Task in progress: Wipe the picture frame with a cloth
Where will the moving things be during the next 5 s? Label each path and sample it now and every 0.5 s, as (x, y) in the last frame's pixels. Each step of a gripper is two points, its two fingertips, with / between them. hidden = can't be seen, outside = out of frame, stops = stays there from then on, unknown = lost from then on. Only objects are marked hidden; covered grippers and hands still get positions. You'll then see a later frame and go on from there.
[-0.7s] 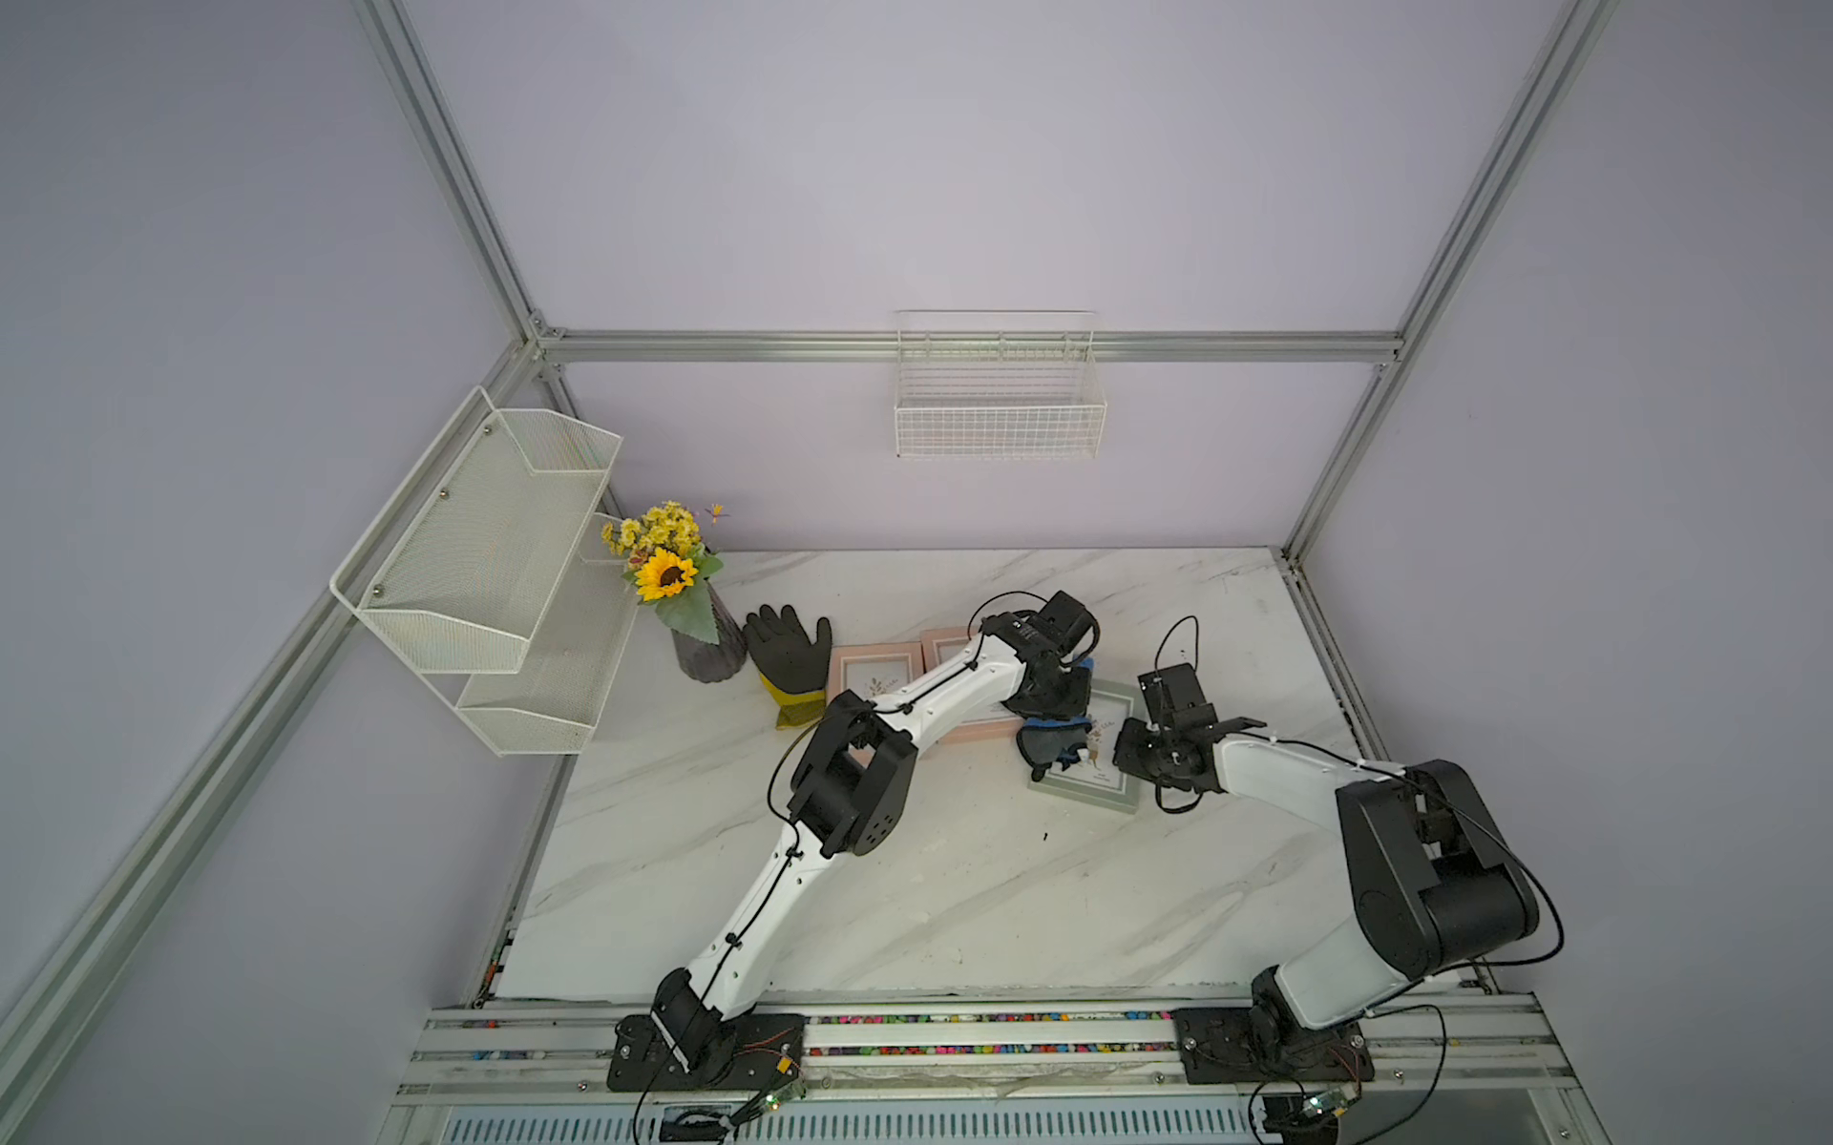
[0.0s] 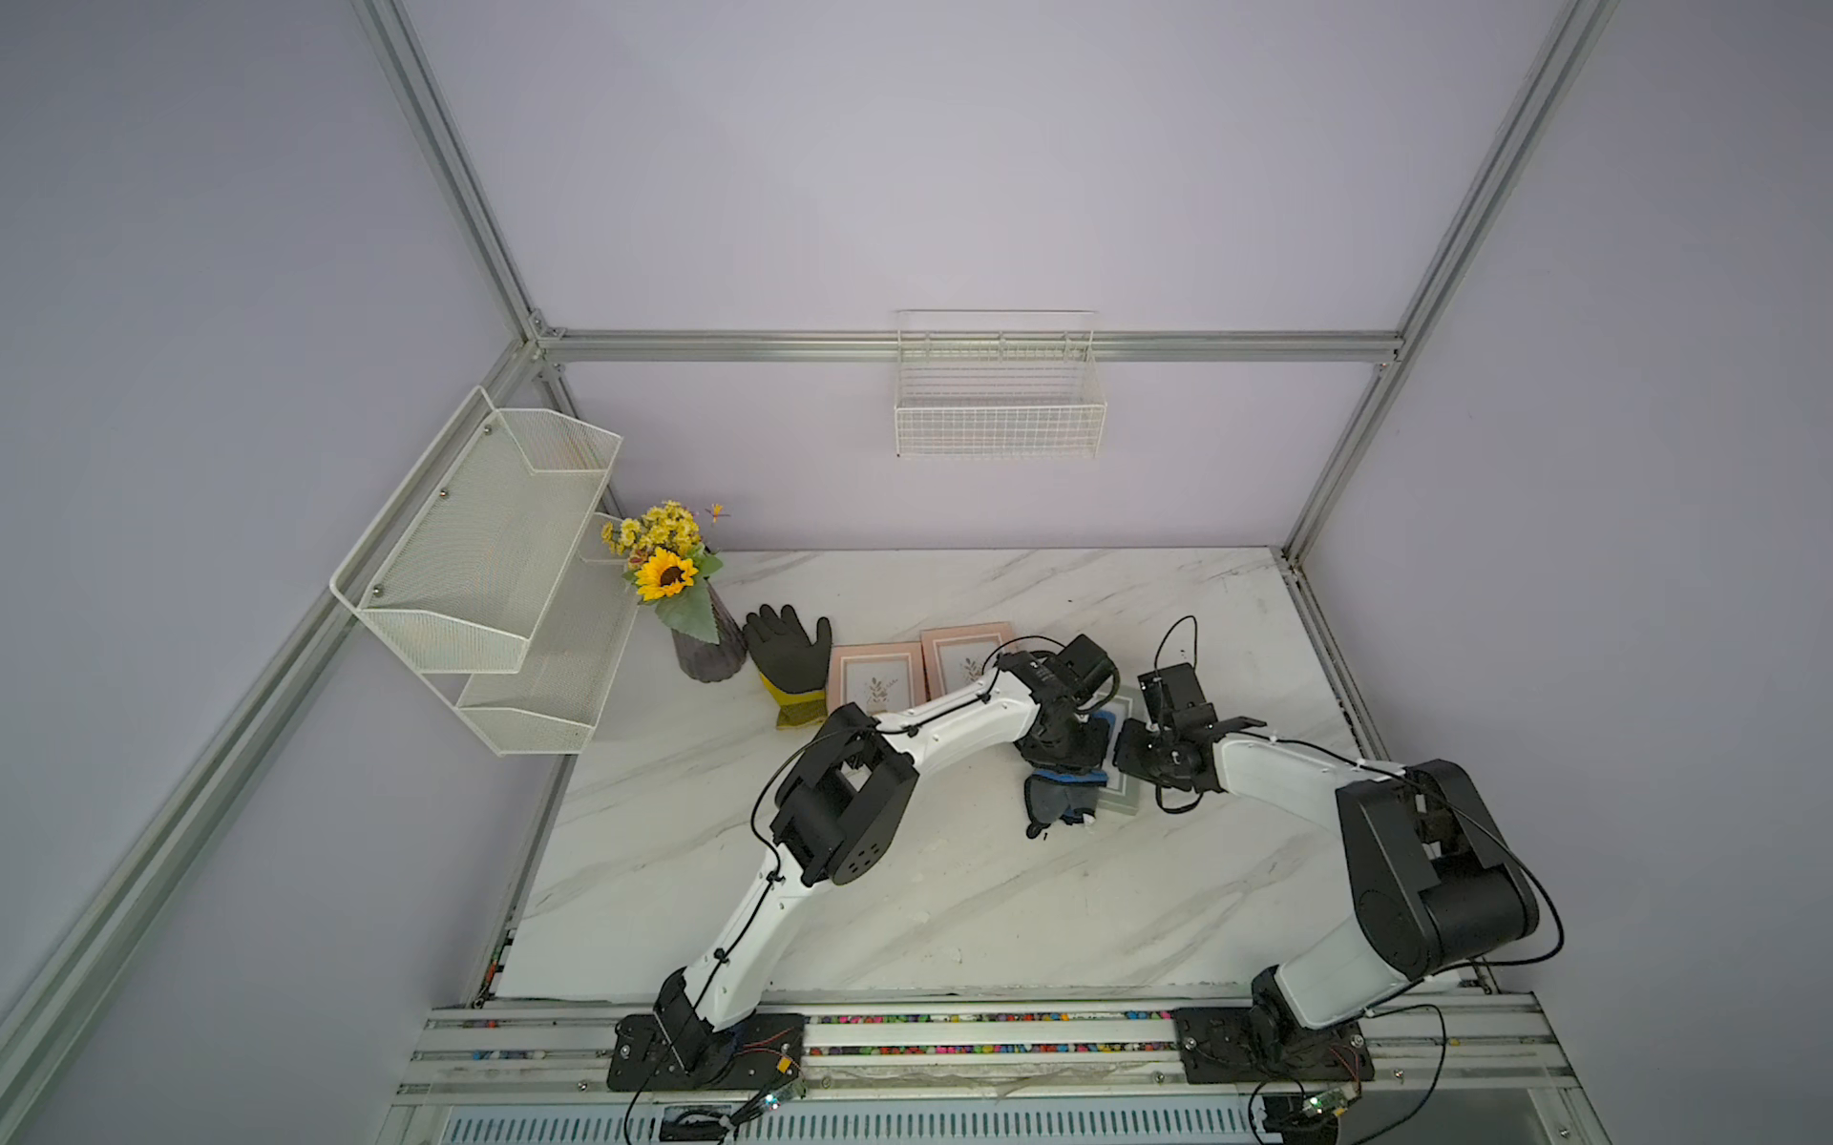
blue cloth: (1068, 776) (1052, 774) (1055, 772) (1063, 778) (1035, 798) (1008, 818) (987, 827) (976, 819) (973, 817) (997, 840) (1009, 852)
grey-green picture frame: (1091, 747) (1091, 747) (1093, 747) (1097, 741) (1098, 727) (1099, 713) stops
robot's left gripper: (1087, 770)/(1091, 770) (1064, 765)/(1068, 766) (1103, 769)/(1107, 770) (1045, 728)/(1049, 729) (1016, 715)/(1021, 716) (976, 775)/(980, 777) (996, 852)/(1000, 854) (980, 831)/(1015, 851) (939, 784)/(999, 807) (1001, 837)/(1048, 862) (1004, 838)/(1060, 874)
robot's right gripper: (1123, 754)/(1140, 760) (1123, 754)/(1140, 760) (1126, 753)/(1143, 760) (1132, 751)/(1149, 758) (1135, 706)/(1162, 719) (1143, 685)/(1181, 703) (1139, 721)/(1177, 739) (1141, 725)/(1179, 743) (1148, 714)/(1188, 733) stops

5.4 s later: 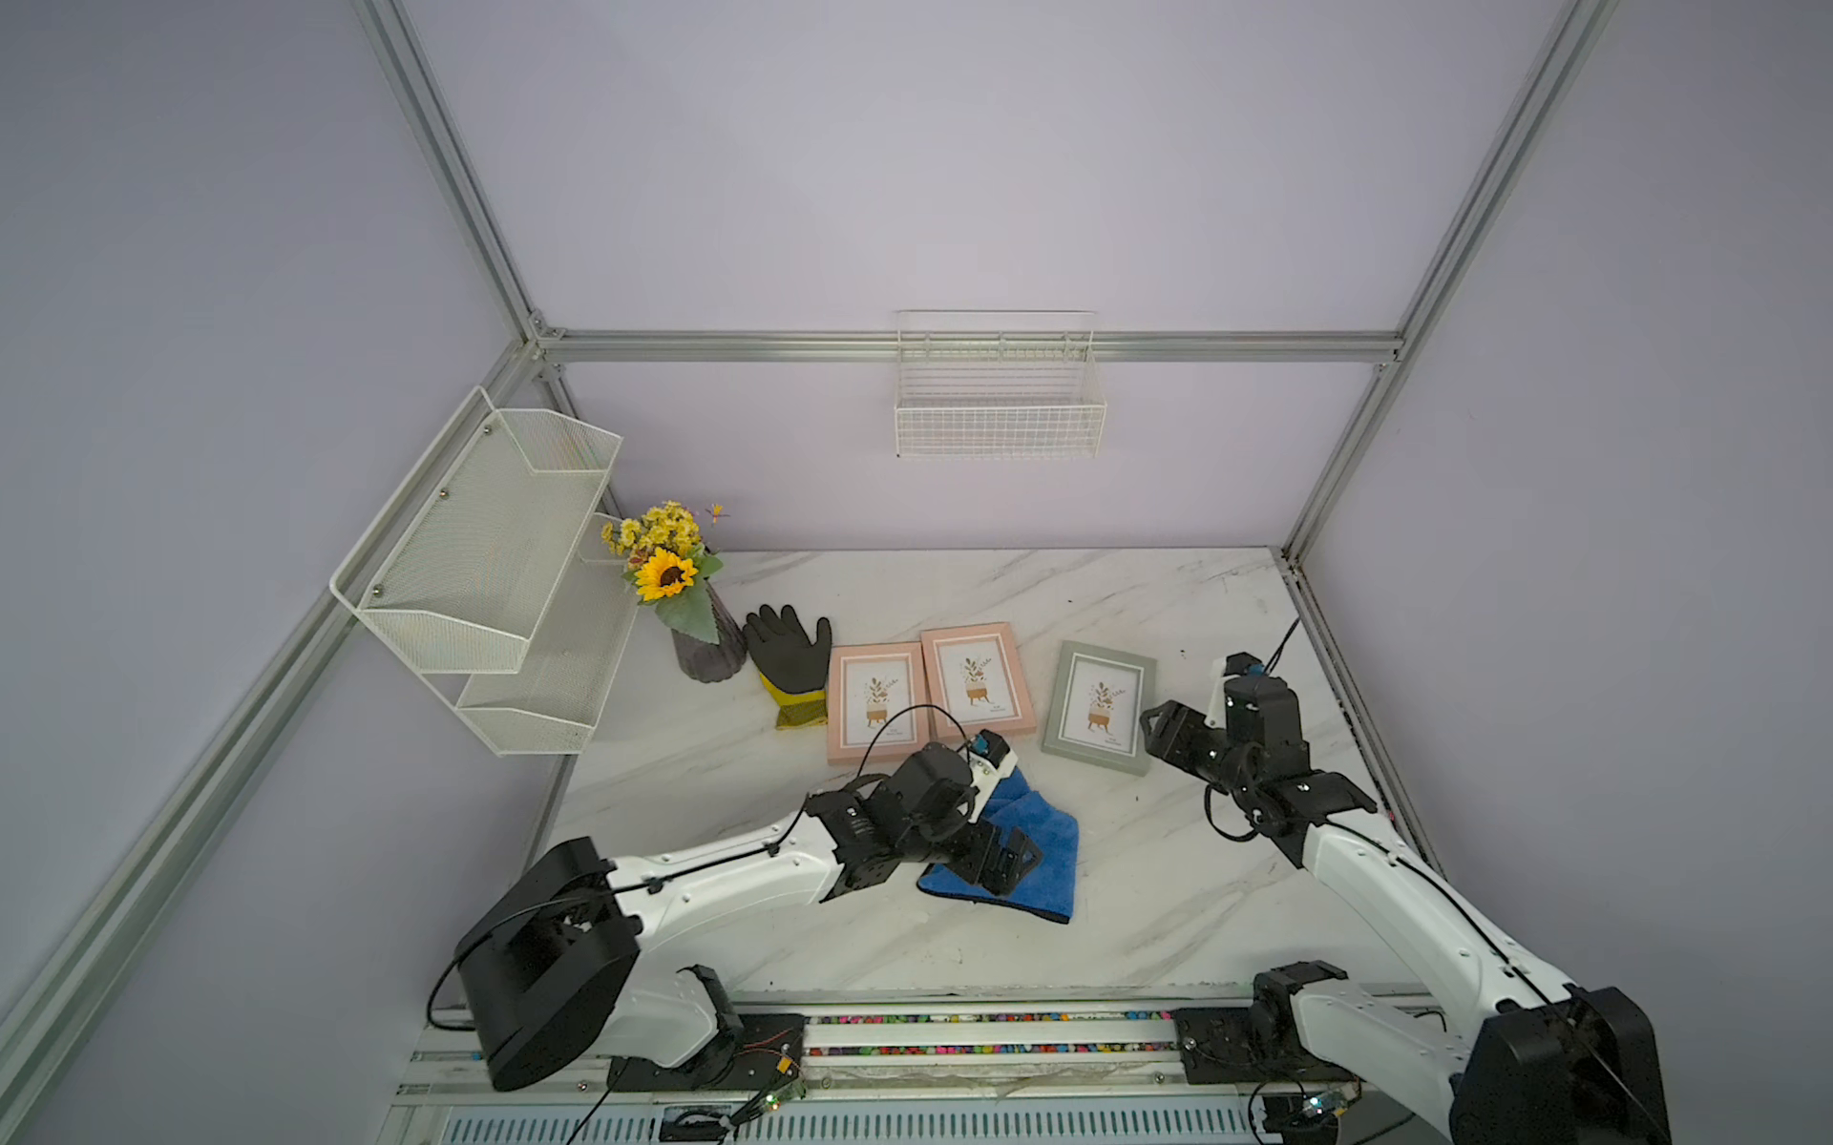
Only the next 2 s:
robot's left gripper: (979, 818)/(1037, 853) (753, 711)/(832, 698) (676, 725)/(748, 711) (683, 714)/(754, 702) (686, 708)/(757, 697)
robot's right gripper: (1143, 716)/(1182, 734) (1205, 647)/(1271, 685) (1240, 679)/(1308, 715) (1219, 672)/(1289, 696) (1211, 665)/(1282, 684)

